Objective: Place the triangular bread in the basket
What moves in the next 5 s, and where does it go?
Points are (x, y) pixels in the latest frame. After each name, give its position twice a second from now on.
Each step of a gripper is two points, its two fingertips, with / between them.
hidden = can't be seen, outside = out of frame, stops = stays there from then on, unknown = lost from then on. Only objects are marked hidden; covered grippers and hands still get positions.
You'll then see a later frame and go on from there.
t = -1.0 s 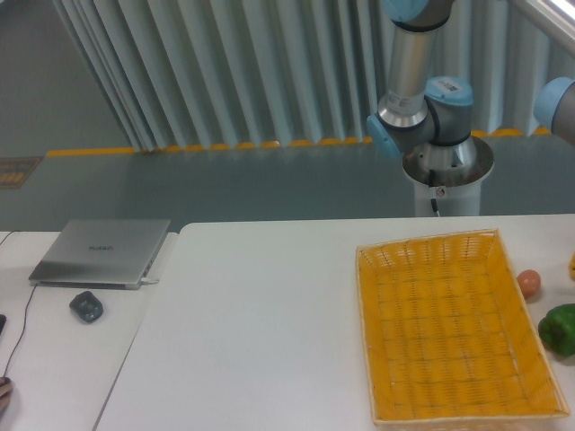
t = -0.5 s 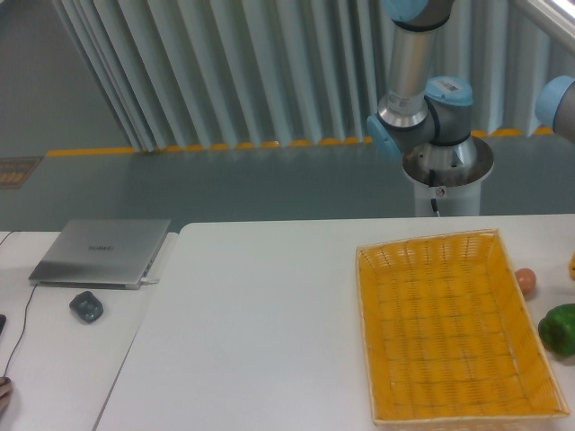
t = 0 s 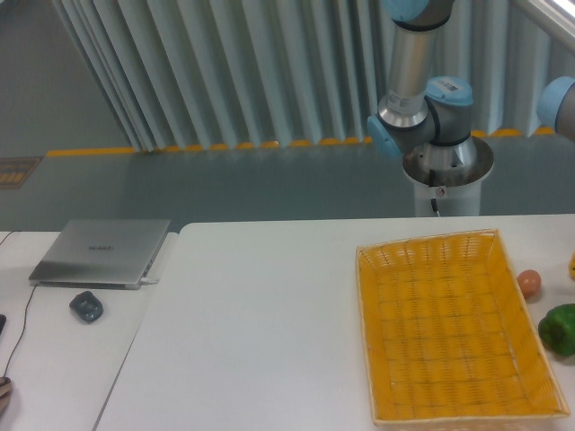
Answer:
triangular bread: hidden hidden hidden hidden hidden hidden hidden (570, 319) (501, 325) (465, 363) (461, 374)
gripper: outside outside outside outside outside outside outside outside (493, 301)/(493, 301) (458, 340)/(439, 325) (488, 338)/(449, 311)

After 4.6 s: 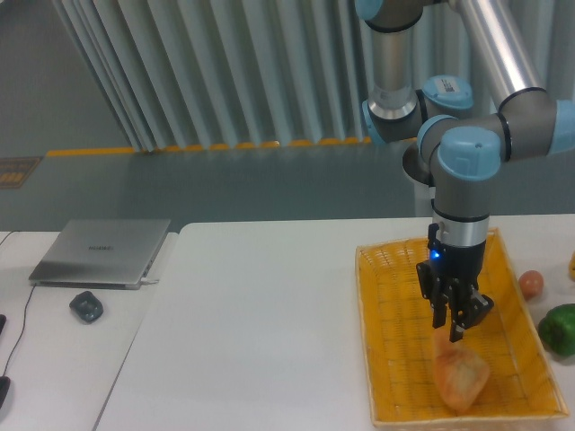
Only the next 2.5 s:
gripper: (469, 343)/(431, 314) (491, 338)/(452, 311) outside/(546, 287) outside outside outside

